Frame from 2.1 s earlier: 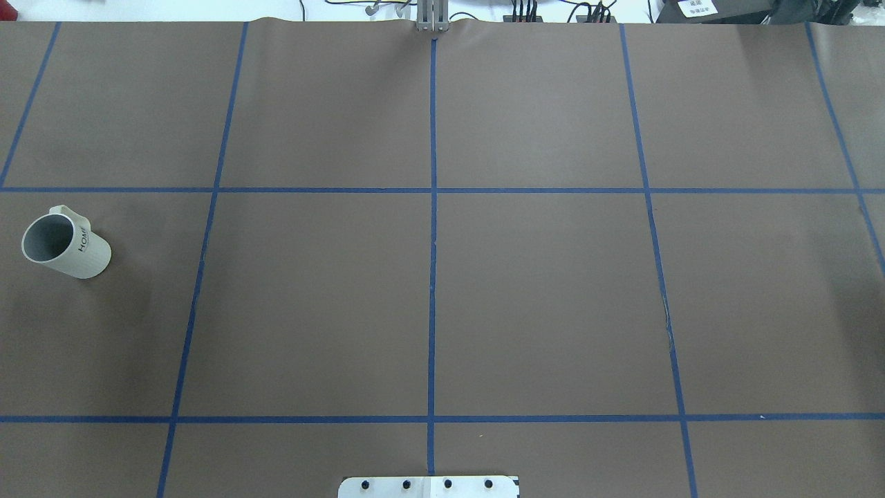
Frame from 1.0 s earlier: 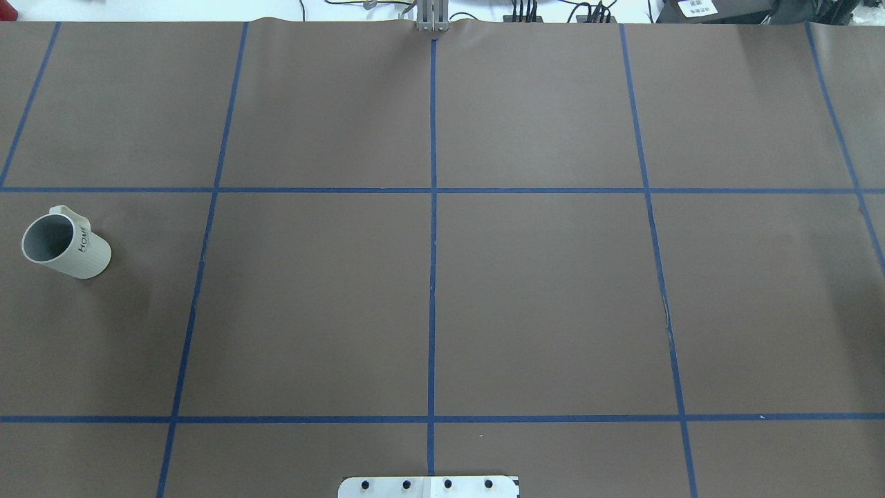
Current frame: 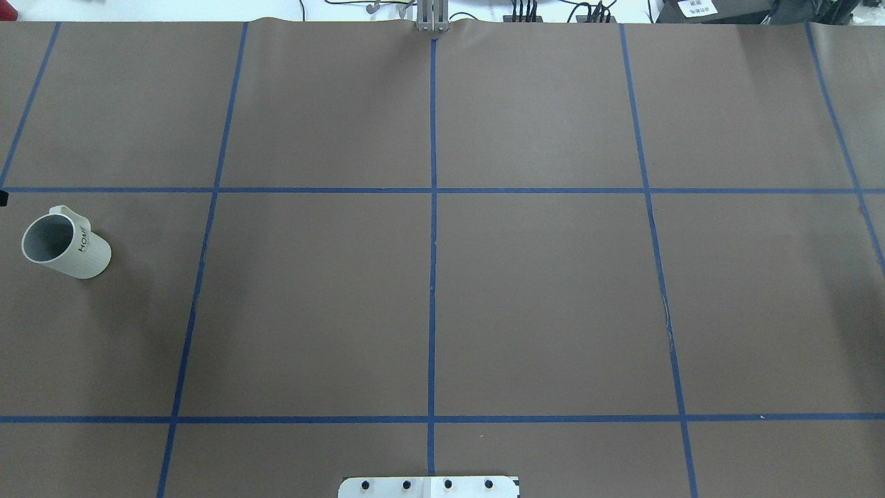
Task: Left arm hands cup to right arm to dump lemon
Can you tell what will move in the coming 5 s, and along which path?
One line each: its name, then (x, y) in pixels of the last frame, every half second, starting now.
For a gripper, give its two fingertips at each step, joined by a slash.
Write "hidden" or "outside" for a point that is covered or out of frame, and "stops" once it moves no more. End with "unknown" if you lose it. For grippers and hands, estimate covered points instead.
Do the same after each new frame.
white mug: (66, 243) (66, 243) (66, 243) (81, 222) (112, 176) (143, 130) (234, 127) (320, 123) (375, 114) (413, 112) (433, 123)
robot's left gripper: outside/(4, 200) outside/(43, 230) (3, 241)/(53, 240) (38, 239)/(51, 238) (63, 200)/(65, 200) (107, 128)/(109, 128) (197, 117)/(200, 116) (291, 129)/(293, 127) (347, 122)/(349, 120) (386, 117)/(388, 116) (403, 127)/(405, 126)
robot's right gripper: outside outside outside outside outside outside (818, 123)/(861, 110) (648, 88)/(696, 69) (540, 125)/(586, 99) (473, 168)/(522, 137) (454, 182)/(504, 150)

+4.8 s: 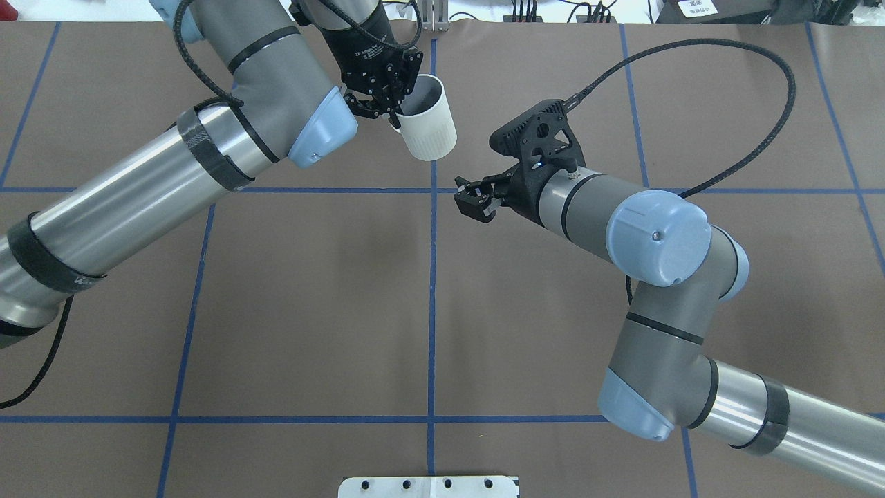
white mug: (425, 118) (444, 130) (465, 148) (471, 152) (477, 155) (480, 155) (490, 153) (605, 139) (772, 146) (875, 177) hidden
robot's left gripper: (396, 123)/(398, 121) (417, 136)/(419, 135) (435, 156)/(437, 155) (445, 163)/(447, 162) (448, 168)/(450, 167) (434, 176)/(470, 154) (401, 138)/(456, 101) (366, 115)/(418, 77) (352, 117)/(403, 79) (305, 126)/(357, 94) (190, 147)/(246, 131)
robot's right gripper: (458, 178)/(507, 146) (453, 184)/(502, 153) (452, 188)/(501, 156) (452, 189)/(501, 157) (452, 189)/(499, 158) (452, 189)/(496, 162) (468, 185)/(512, 158) (571, 167)/(618, 143) (739, 174)/(794, 153) (855, 206)/outside outside

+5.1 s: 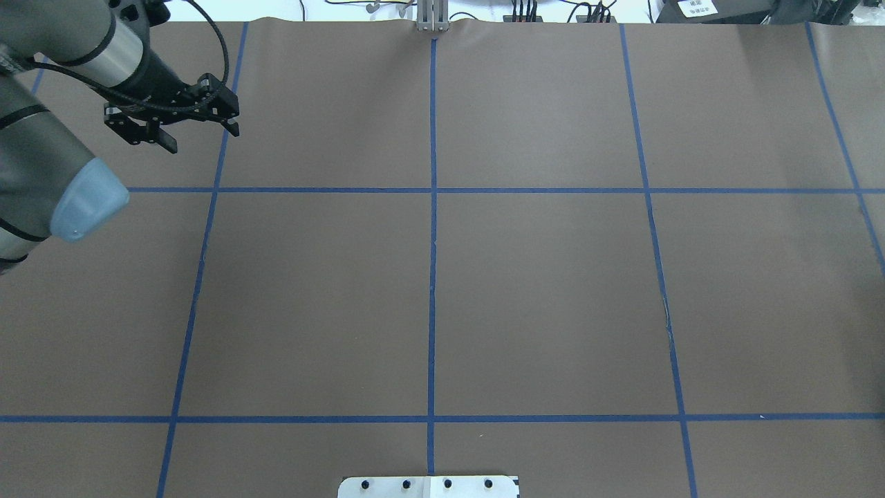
robot's left gripper: (182, 146)/(239, 131) (152, 144)/(209, 130) (150, 144)/(207, 131) (152, 142)/(209, 128) (153, 139)/(211, 125) (155, 138)/(213, 123) (159, 134)/(217, 120) (163, 128)/(222, 114) (169, 118)/(229, 104) (177, 111)/(238, 97) (181, 107)/(243, 93)

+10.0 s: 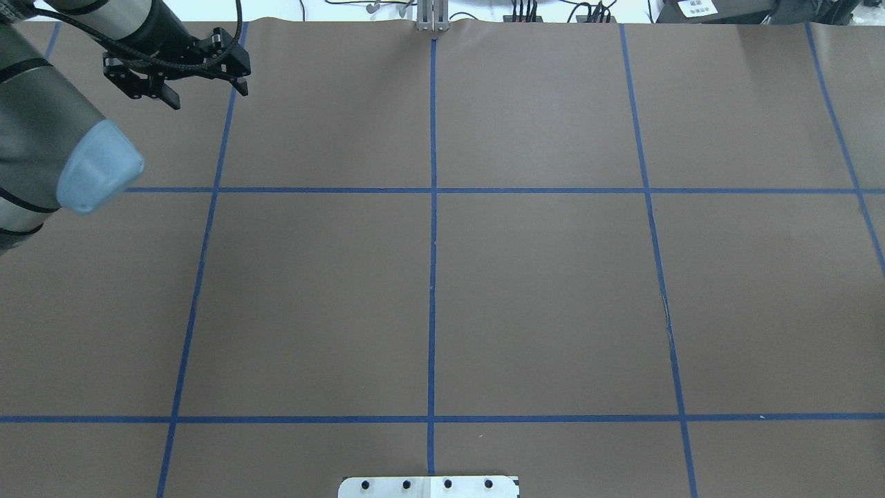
white mug: hidden hidden hidden (861, 17) (753, 44) (634, 75) (515, 105) (479, 116) (460, 122) (456, 129) (456, 130)
robot's left gripper: (181, 103)/(243, 91) (180, 105)/(242, 93) (179, 113)/(240, 100) (182, 125)/(243, 114) (211, 136)/(270, 124) (227, 142)/(285, 128) (235, 151)/(292, 135) (265, 156)/(320, 135) (320, 133)/(377, 104) (353, 117)/(408, 87) (379, 132)/(432, 104)
robot's right gripper: outside outside outside (849, 45)/outside (720, 62)/(775, 35) (586, 109)/(638, 83) (486, 141)/(539, 117) (448, 146)/(502, 124) (439, 151)/(493, 130) (437, 156)/(490, 136) (437, 157)/(490, 137)

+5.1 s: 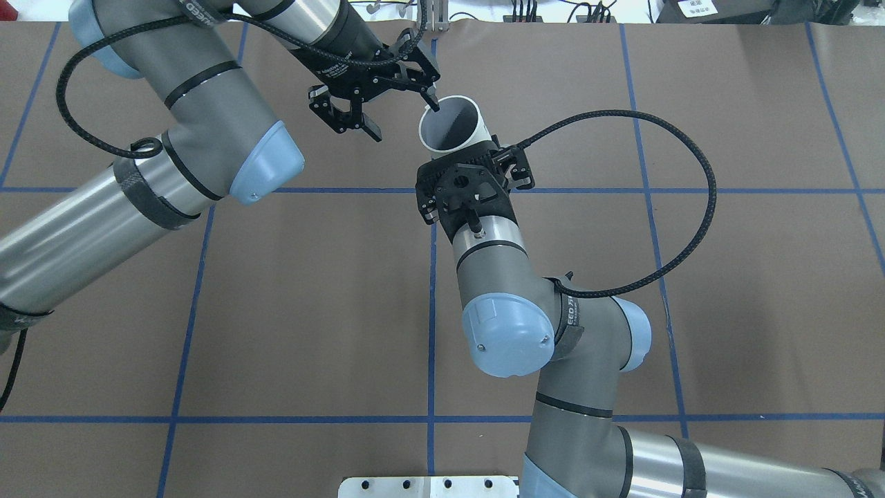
white mug: (456, 130) (456, 131) (456, 131) (458, 133) (459, 133) (460, 130) (427, 86) (343, 43) (255, 13) (148, 55) (82, 130)
robot's left gripper: (381, 134)/(434, 106) (398, 149)/(447, 125) (415, 155)/(444, 142) (422, 155)/(440, 147) (429, 152)/(432, 151) (428, 146)/(431, 145) (397, 94)/(399, 93) (323, 43)/(325, 41) (222, 9)/(225, 8) (118, 50)/(121, 50) (47, 127)/(51, 128)
robot's right gripper: (437, 157)/(490, 137) (437, 158)/(490, 138) (437, 158)/(490, 138) (437, 158)/(491, 139) (436, 160)/(493, 138) (436, 162)/(496, 139) (439, 163)/(498, 140) (440, 151)/(500, 128) (482, 86)/(542, 66) (569, 42)/(626, 31) (678, 32)/(732, 32)

